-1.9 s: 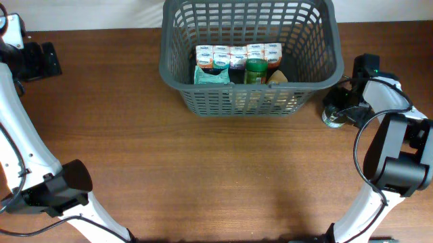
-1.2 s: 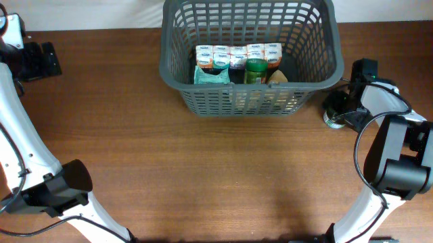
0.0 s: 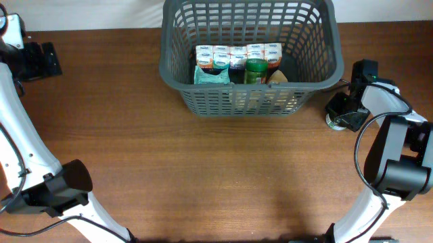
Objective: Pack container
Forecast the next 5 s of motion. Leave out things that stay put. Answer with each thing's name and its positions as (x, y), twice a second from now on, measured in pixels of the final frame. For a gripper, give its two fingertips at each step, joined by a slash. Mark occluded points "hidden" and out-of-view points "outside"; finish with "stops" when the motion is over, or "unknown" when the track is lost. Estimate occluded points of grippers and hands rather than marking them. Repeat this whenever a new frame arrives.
small tin can: (336, 119) (343, 113) (388, 52) hidden (283, 68) (280, 71) (277, 74) stops
robot's right gripper: (328, 113)/(345, 126) (337, 106)/(353, 117) (385, 34)/(405, 48) (271, 27)/(294, 23) (262, 58)/(280, 53) (268, 76)/(289, 72) (305, 10)/(348, 7) outside outside outside outside

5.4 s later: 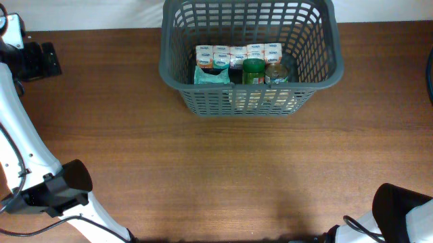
robot's left gripper: (14, 77)/(58, 66) (14, 77)/(58, 66) (15, 76)/(58, 66) (15, 76)/(58, 66) (15, 77)/(58, 66) (30, 88)/(75, 79) (73, 111)/(124, 113) (103, 141)/(144, 142) (113, 150)/(151, 151) stops
robot's right gripper: outside outside (377, 118)/(416, 138) (329, 150)/(360, 163) (325, 152)/(355, 165) stops

